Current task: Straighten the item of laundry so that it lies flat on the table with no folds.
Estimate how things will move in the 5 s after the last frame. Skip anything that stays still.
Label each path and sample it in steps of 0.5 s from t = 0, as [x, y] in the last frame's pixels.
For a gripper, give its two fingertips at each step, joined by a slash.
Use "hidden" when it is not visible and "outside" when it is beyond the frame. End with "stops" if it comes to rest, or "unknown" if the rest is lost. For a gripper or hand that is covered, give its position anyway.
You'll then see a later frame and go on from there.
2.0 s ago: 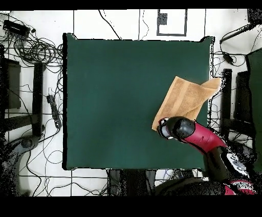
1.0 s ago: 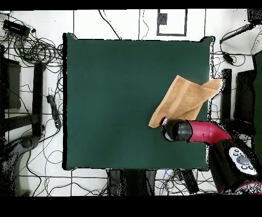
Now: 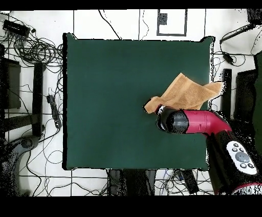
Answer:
gripper: [162, 109]/[168, 113] [153, 104]/[160, 108] [144, 102]/[151, 106] [137, 110]/[144, 113] [138, 112]/[145, 115] [144, 112]/[151, 116] [140, 113]/[147, 116] [139, 112]/[146, 116] [140, 113]/[147, 117] stops

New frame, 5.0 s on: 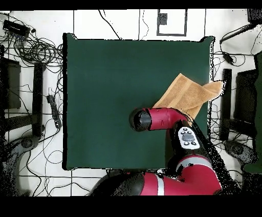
gripper: [142, 113]/[149, 117] [145, 113]/[145, 113] [145, 113]/[145, 113] [144, 113]/[144, 113] [144, 113]/[144, 113] [144, 113]/[144, 113] [144, 113]/[144, 113] [144, 114]/[144, 114] [144, 122]/[144, 122] [141, 129]/[141, 129] [142, 133]/[142, 133]

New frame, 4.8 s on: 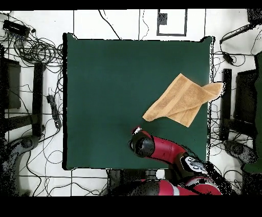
gripper: [142, 133]/[142, 133] [144, 133]/[144, 133] [168, 136]/[168, 136] [185, 133]/[185, 133] [190, 136]/[190, 136] [186, 129]/[186, 129] [181, 124]/[181, 124] [176, 118]/[176, 118] [175, 117]/[175, 117] [178, 119]/[178, 119] [174, 116]/[174, 116]

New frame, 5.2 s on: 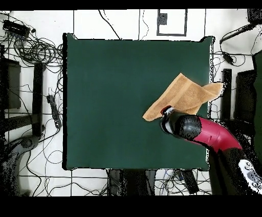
gripper: [169, 114]/[169, 114] [162, 111]/[162, 111] [162, 110]/[162, 110] [159, 107]/[159, 107] [156, 99]/[156, 99] [161, 102]/[161, 102] [160, 105]/[160, 105] [158, 99]/[158, 99] [156, 98]/[156, 98] [149, 100]/[150, 102] [144, 101]/[147, 108]

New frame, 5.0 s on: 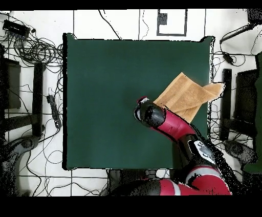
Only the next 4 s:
orange towel: [183, 99] [184, 100] [184, 100] [183, 100] [180, 100] [169, 97] [149, 100] [142, 105] [141, 106]
gripper: [144, 101]/[147, 108] [156, 108]/[159, 115] [157, 110]/[160, 116] [157, 109]/[159, 115] [153, 109]/[153, 109] [140, 100]/[140, 100] [122, 104]/[122, 104] [116, 111]/[116, 112] [117, 115]/[116, 119]

